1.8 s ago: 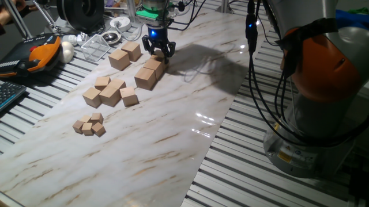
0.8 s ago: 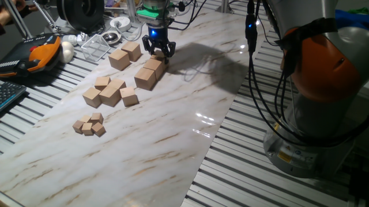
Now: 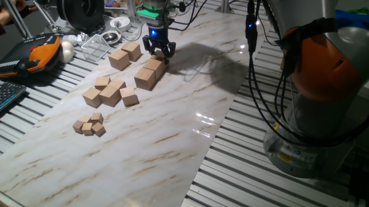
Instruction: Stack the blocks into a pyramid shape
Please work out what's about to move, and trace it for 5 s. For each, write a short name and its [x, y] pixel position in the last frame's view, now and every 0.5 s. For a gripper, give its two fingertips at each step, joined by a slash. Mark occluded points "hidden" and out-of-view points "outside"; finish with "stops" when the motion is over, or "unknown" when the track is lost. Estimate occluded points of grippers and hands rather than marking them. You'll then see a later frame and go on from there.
gripper: [154, 60]/[165, 63] [154, 60]/[165, 63] [154, 60]/[165, 63] [154, 60]/[165, 64] [154, 61]/[165, 64] [154, 61]/[166, 65] [151, 58]/[168, 63] [149, 53]/[167, 58] [146, 47]/[164, 52] [147, 51]/[160, 55] [149, 52]/[154, 54]

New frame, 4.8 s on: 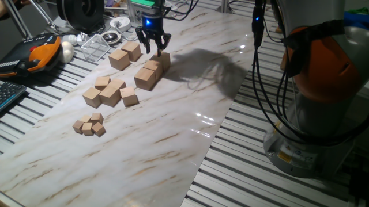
gripper: [148, 52]/[157, 55] [149, 54]/[150, 54] [148, 55]/[148, 55] [145, 53]/[152, 55] [142, 51]/[156, 56] [141, 51]/[159, 57] [141, 54]/[160, 61] [141, 57]/[159, 63] [142, 60]/[160, 66] [142, 61]/[160, 67] [143, 63]/[161, 69]

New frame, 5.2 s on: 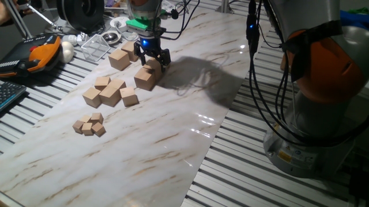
large wooden cube: [153, 70] [153, 70] [153, 70] [154, 70] [155, 71] [156, 71] [156, 71] [158, 71] [160, 72] [162, 70] [164, 68]
gripper: [144, 64]/[162, 70] [145, 64]/[162, 71] [147, 66]/[161, 71] [147, 66]/[161, 71] [148, 66]/[162, 71] [149, 67]/[161, 71] [150, 67]/[162, 70] [152, 67]/[163, 71] [154, 68]/[165, 72] [155, 66]/[167, 70] [158, 65]/[170, 68]

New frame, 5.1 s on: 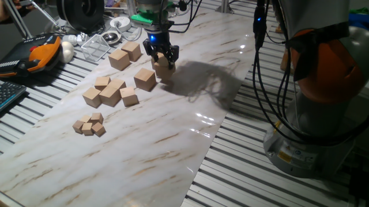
large wooden cube: [164, 68] [164, 62] [161, 47] [160, 39] [162, 36] [164, 37] [162, 41] [161, 44] stops
gripper: [158, 64]/[170, 68] [157, 57]/[169, 59] [155, 44]/[167, 46] [153, 35]/[166, 37] [157, 32]/[169, 34] [157, 36]/[169, 37] [155, 40]/[167, 42] [153, 40]/[169, 42] [151, 37]/[170, 39] [146, 33]/[165, 35] [141, 39]/[158, 42]

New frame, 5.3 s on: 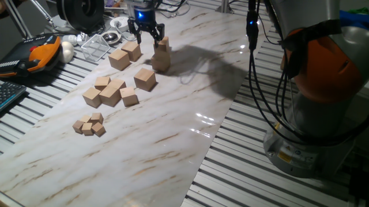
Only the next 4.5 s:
gripper: [140, 42]/[155, 46] [140, 42]/[155, 45] [140, 40]/[155, 43] [140, 40]/[155, 43] [144, 42]/[151, 43] [147, 43]/[147, 43] [143, 42]/[143, 42] [141, 42]/[141, 42] stops

